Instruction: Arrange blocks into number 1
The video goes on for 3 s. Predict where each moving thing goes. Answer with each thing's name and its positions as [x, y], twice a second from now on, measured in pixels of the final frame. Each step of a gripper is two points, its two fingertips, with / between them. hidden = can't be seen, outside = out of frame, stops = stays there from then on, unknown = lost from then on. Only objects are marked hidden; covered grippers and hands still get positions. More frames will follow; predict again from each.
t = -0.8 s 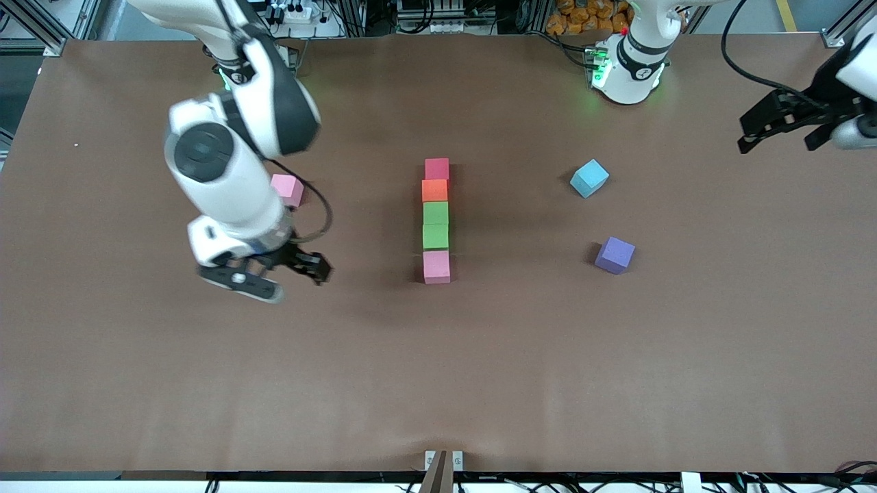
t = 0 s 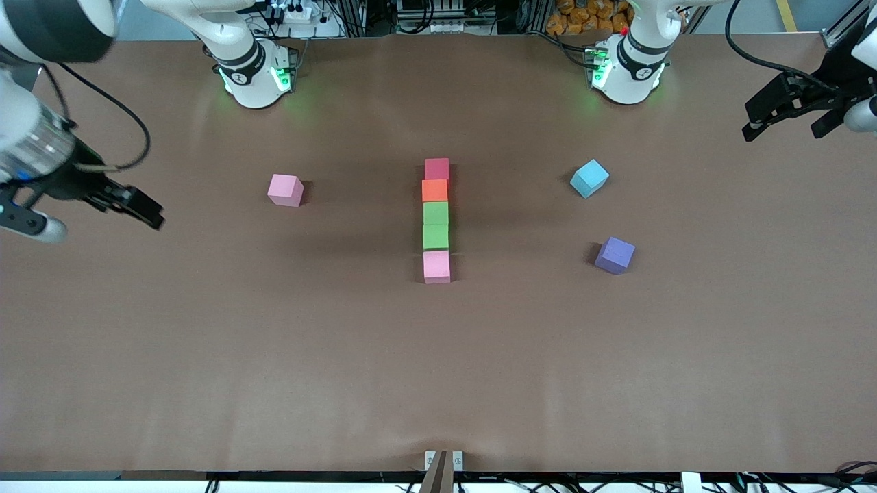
robot's right gripper: [113, 209]/[161, 226] [42, 193]/[100, 198] [15, 195]/[74, 201] [18, 207]/[77, 211] [29, 214]/[86, 218] stops

